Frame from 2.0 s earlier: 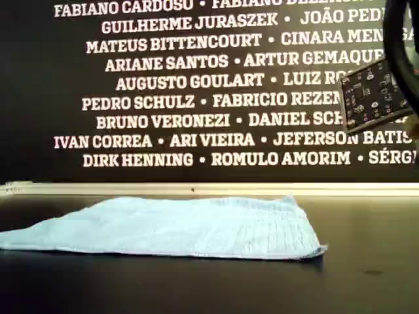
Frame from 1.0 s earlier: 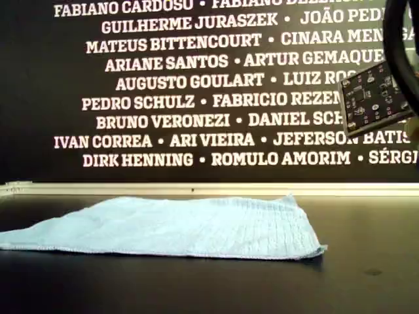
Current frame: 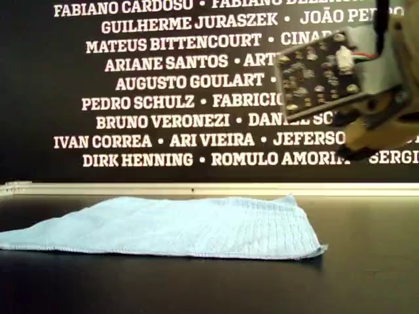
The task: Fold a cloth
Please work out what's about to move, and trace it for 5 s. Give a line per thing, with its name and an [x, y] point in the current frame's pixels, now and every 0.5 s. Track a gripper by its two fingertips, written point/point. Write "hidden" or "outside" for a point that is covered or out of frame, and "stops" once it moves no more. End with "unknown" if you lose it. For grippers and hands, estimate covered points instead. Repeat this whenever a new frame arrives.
light blue cloth: [185, 226] [185, 226] [185, 226] [185, 226] [182, 226] [180, 226] [180, 226] [179, 228] [181, 234] [169, 215] [175, 208]
left gripper: outside outside outside outside outside [1, 244]/[12, 214] [5, 244]/[11, 227] [2, 243]/[6, 233] outside [17, 206]/[22, 196] [79, 167]/[85, 161]
right gripper: [340, 156]/[329, 125] [342, 247]/[331, 214] [319, 254]/[307, 228] [302, 260]/[293, 235] [300, 255]/[287, 233] [298, 253]/[285, 233] [298, 253]/[290, 240] [305, 256]/[298, 245] [310, 258]/[306, 246] [283, 200]/[278, 193] [276, 165]/[271, 160]

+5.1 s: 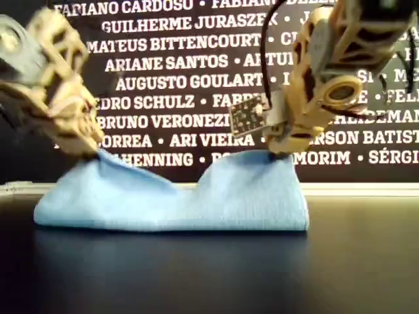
left gripper: [92, 160]/[98, 154] [99, 175]/[104, 168] [100, 180]/[106, 173] [96, 190]/[102, 182] [78, 183]/[86, 169] [59, 156]/[69, 133] outside outside outside outside [0, 216]/[5, 198]
right gripper: [274, 158]/[270, 154] [275, 166]/[270, 161] [278, 171]/[273, 167] [278, 171]/[274, 166] [279, 160]/[274, 154] [288, 109]/[283, 99] [319, 37]/[316, 29] [356, 29]/[353, 23] [373, 77]/[369, 68] [389, 125]/[385, 114] [363, 174]/[359, 164]

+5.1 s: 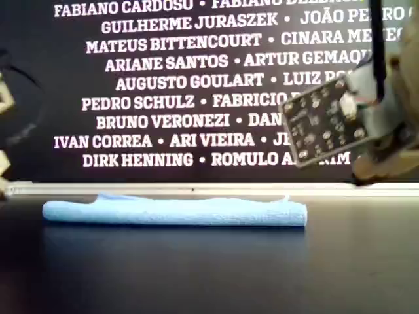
light blue cloth: [177, 212] [177, 212] [177, 212] [177, 212] [177, 211] [177, 211] [177, 210] [178, 209] [178, 207] [172, 202] [169, 215]
left gripper: [0, 216]/[5, 198] [18, 230]/[41, 194] [35, 220]/[53, 185] [51, 225]/[68, 190] [58, 224]/[74, 189] [65, 224]/[79, 192] [64, 216]/[76, 191] [61, 207]/[70, 189] [59, 198]/[64, 187] [33, 206]/[35, 193] [16, 208]/[19, 195]
right gripper: [355, 184]/[352, 174] [333, 233]/[323, 201] [305, 207]/[297, 179] [302, 220]/[295, 194] [293, 226]/[284, 196] [290, 225]/[284, 203] [291, 213]/[285, 195] [291, 198]/[287, 184] [292, 183]/[289, 173] [304, 188]/[302, 177] [315, 219]/[312, 205]

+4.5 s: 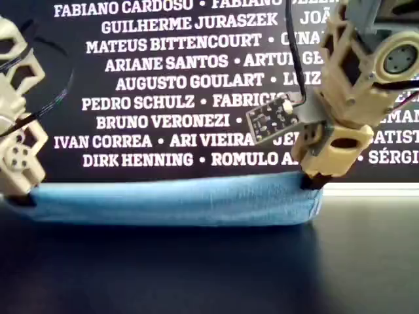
light blue cloth: [172, 202] [169, 215] [170, 228] [169, 232] [173, 235] [177, 238] stops
left gripper: [33, 206]/[35, 193] [16, 208]/[19, 195] [10, 213]/[15, 197] outside outside outside outside outside outside outside outside
right gripper: [304, 188]/[302, 177] [315, 219]/[312, 205] [325, 247]/[320, 228] [325, 242]/[321, 226] [331, 215]/[325, 196] [337, 189]/[329, 167] [339, 173]/[330, 150] [339, 148]/[329, 123] [342, 218]/[329, 188] [338, 261]/[324, 230] [330, 261]/[321, 235]

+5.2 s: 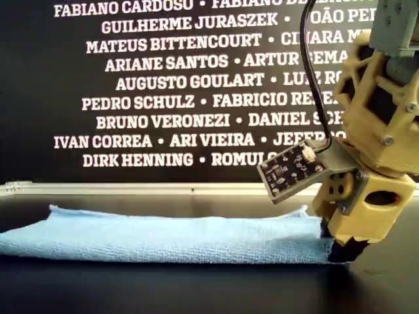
light blue cloth: [177, 238] [172, 237] [136, 232] [101, 227] [86, 226] [85, 229] stops
right gripper: [330, 261]/[323, 238] [325, 232]/[319, 221] [207, 203]/[201, 194] [89, 175]/[82, 166] [79, 150]/[72, 139] [141, 127]/[135, 112] [223, 106]/[217, 88] outside outside outside [384, 89]/[380, 75]

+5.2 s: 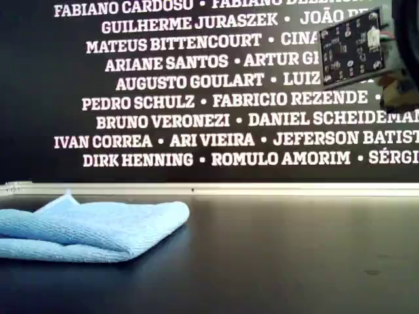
right gripper: [384, 111]/[380, 97] [386, 108]/[382, 94] [385, 84]/[381, 71] [389, 120]/[385, 106] [393, 156]/[389, 141] [393, 163]/[389, 148] [406, 183]/[402, 168] [415, 197]/[412, 181] stops

